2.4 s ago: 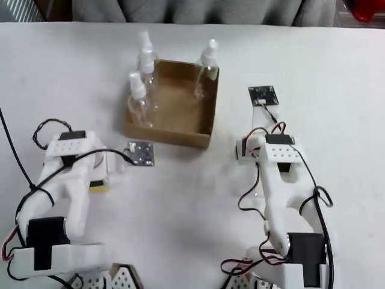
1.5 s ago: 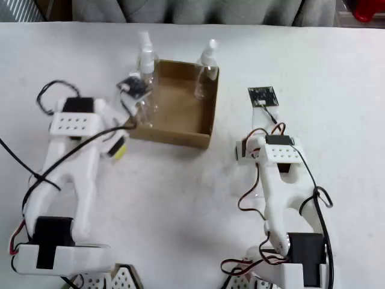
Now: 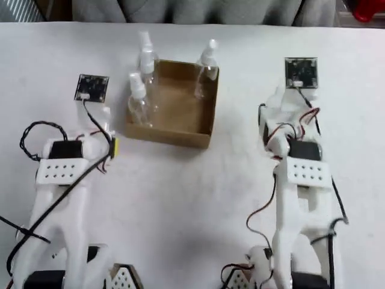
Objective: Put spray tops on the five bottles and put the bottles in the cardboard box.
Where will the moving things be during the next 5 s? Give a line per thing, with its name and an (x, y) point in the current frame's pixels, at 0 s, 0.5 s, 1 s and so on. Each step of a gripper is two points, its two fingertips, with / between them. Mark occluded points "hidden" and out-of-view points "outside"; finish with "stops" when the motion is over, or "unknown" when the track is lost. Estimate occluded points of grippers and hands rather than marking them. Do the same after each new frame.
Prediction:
clear plastic bottle: (279, 118) (282, 103) (238, 122) (182, 149) (159, 163) (156, 166) (153, 170) (151, 173) stops
white spray top: (105, 122) (106, 123) (97, 120) (86, 116) (64, 100) (44, 78) (60, 73) (77, 83) (88, 102) (110, 113) (130, 124)
left gripper: (99, 132)/(109, 133) (99, 133)/(109, 135) (91, 129)/(102, 130) (80, 124)/(92, 123) (57, 103)/(76, 97) (38, 84)/(63, 73) (55, 81)/(81, 70) (71, 90)/(97, 81) (82, 109)/(107, 101) (105, 120)/(127, 115) (124, 132)/(145, 129)
right gripper: (263, 113)/(294, 112) (263, 94)/(299, 92) (219, 116)/(251, 106) (163, 149)/(190, 129) (140, 168)/(163, 143) (137, 174)/(159, 148) (135, 179)/(157, 153) (134, 184)/(155, 158) stops

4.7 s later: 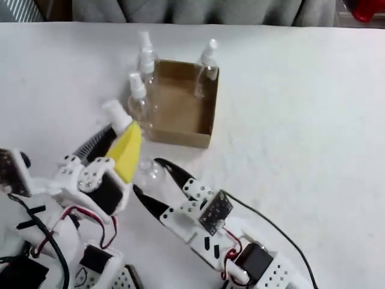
clear plastic bottle: (151, 174) (151, 174) (151, 174) (153, 172) (157, 171) (159, 170) (162, 168) (166, 165) (171, 161) (183, 146) (191, 135)
white spray top: (119, 117) (137, 129) (150, 147) (151, 147) (157, 155) (160, 153) (163, 151) (166, 149) (172, 145) (191, 133) (206, 121)
left gripper: (114, 124)/(135, 121) (131, 137)/(151, 134) (143, 151)/(162, 154) (143, 151)/(163, 154) (149, 154)/(168, 159) (152, 152)/(172, 158) (143, 159)/(169, 170) (134, 166)/(166, 182) (132, 172)/(165, 190) (155, 175)/(171, 184) (176, 178)/(178, 180)
right gripper: (134, 185)/(155, 159) (134, 185)/(155, 159) (134, 185)/(155, 159) (135, 182)/(157, 157) (140, 179)/(163, 155) (142, 177)/(165, 153) (145, 173)/(170, 150) (148, 170)/(174, 147) (153, 163)/(181, 143) (166, 147)/(200, 132) (177, 132)/(214, 122)

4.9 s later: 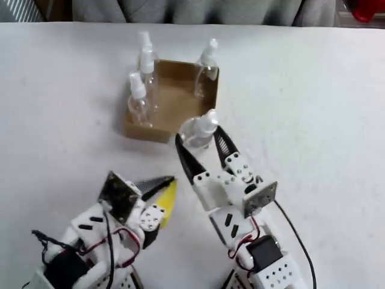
clear plastic bottle: (192, 135) (186, 135) (175, 141) (182, 139) (169, 144) (183, 136) (198, 121) (201, 106) (196, 97) (199, 95) (199, 101)
white spray top: (206, 123) (205, 113) (191, 118) (203, 131) (199, 140) (211, 130) (224, 111) (222, 91) (215, 76) (213, 72) (211, 76)
left gripper: (174, 177)/(176, 179) (180, 180)/(183, 182) (175, 164)/(179, 167) (172, 161)/(174, 164) (173, 164)/(176, 167) (158, 159)/(161, 161) (106, 148)/(110, 148) (102, 160)/(106, 160) (104, 169)/(109, 169) (106, 180)/(111, 181) (106, 180)/(111, 181)
right gripper: (177, 134)/(215, 123) (177, 126)/(211, 117) (166, 134)/(198, 125) (172, 140)/(206, 132) (164, 144)/(198, 139) (177, 132)/(212, 127) (191, 113)/(225, 110) (192, 96)/(224, 94) (188, 85)/(219, 83) (189, 86)/(217, 84) (187, 94)/(215, 89)

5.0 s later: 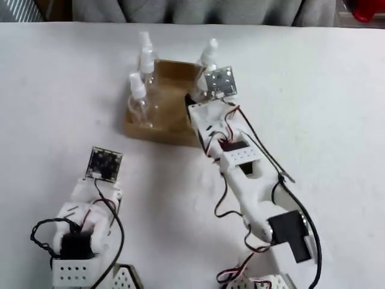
right gripper: (187, 94)/(215, 89) (186, 95)/(214, 90) (186, 96)/(213, 91) (187, 97)/(214, 92) (186, 101)/(216, 94) (185, 108)/(217, 96) (185, 110)/(218, 97) (186, 110)/(218, 97) (186, 113)/(220, 99) (200, 135)/(231, 121) (221, 151)/(249, 143)

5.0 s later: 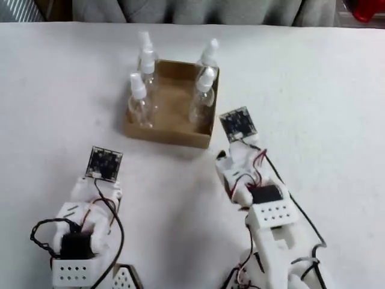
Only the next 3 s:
left gripper: (106, 179)/(111, 180) (106, 179)/(111, 180) (106, 179)/(111, 180) (106, 183)/(111, 184) (106, 197)/(111, 197) stops
right gripper: (221, 151)/(249, 143) (229, 171)/(251, 165) (237, 191)/(253, 187) (248, 195)/(260, 193) (248, 201)/(260, 199) stops

